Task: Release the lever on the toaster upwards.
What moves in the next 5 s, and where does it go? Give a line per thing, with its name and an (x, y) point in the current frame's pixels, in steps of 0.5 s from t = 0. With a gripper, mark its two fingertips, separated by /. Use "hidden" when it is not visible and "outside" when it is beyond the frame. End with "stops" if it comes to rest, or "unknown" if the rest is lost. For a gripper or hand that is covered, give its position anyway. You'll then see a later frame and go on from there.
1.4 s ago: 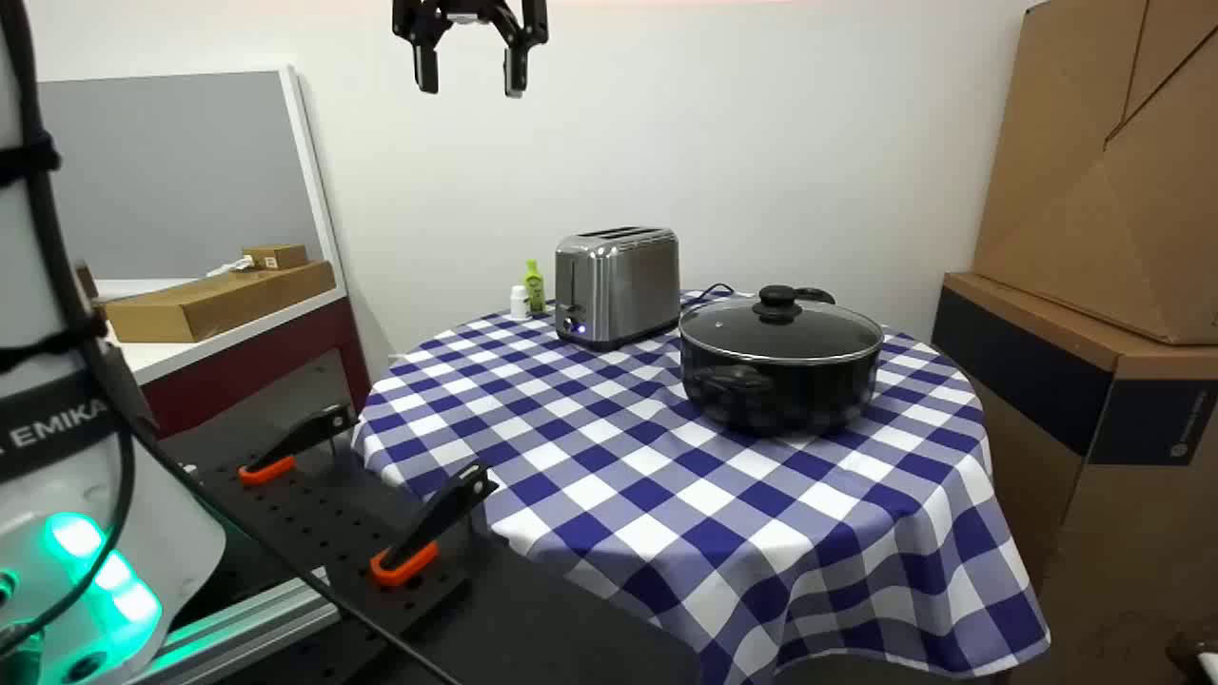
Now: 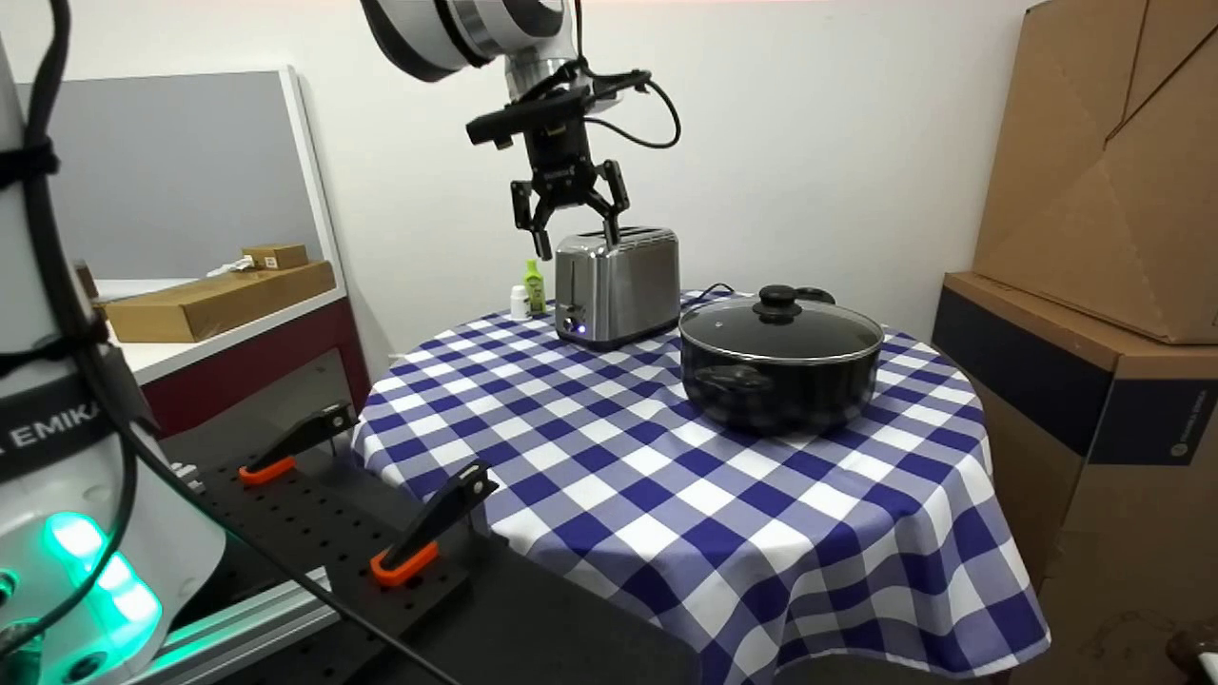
black toaster lever: (569, 308) (569, 308) (569, 308) (569, 308) hidden hidden hidden hidden hidden hidden (567, 270)
gripper: (611, 248)/(551, 259) (627, 274)/(572, 284) (619, 295)/(568, 304) (614, 303)/(566, 315) (623, 310)/(577, 323) (626, 318)/(581, 329) (627, 321)/(582, 332) (627, 321)/(582, 332) (617, 322)/(571, 329) (610, 307)/(562, 307) (574, 263)/(521, 253)

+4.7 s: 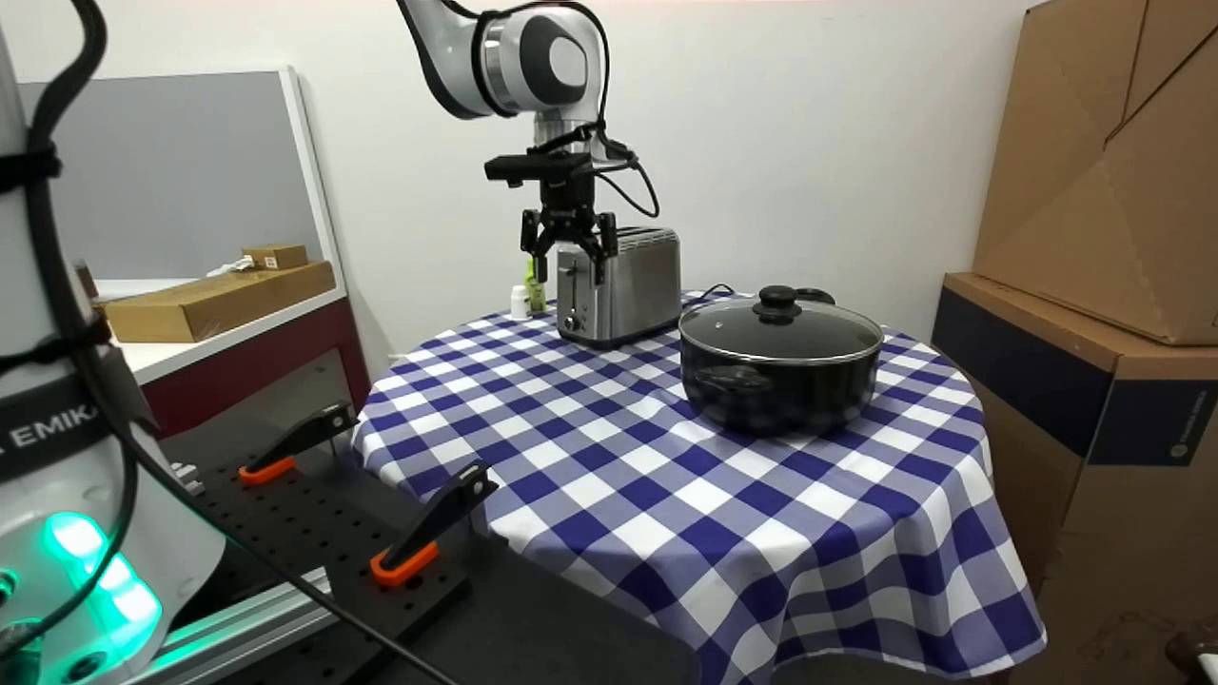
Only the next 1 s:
gripper: (596, 288)/(545, 283) (567, 233)/(509, 224) (551, 167)/(484, 164)

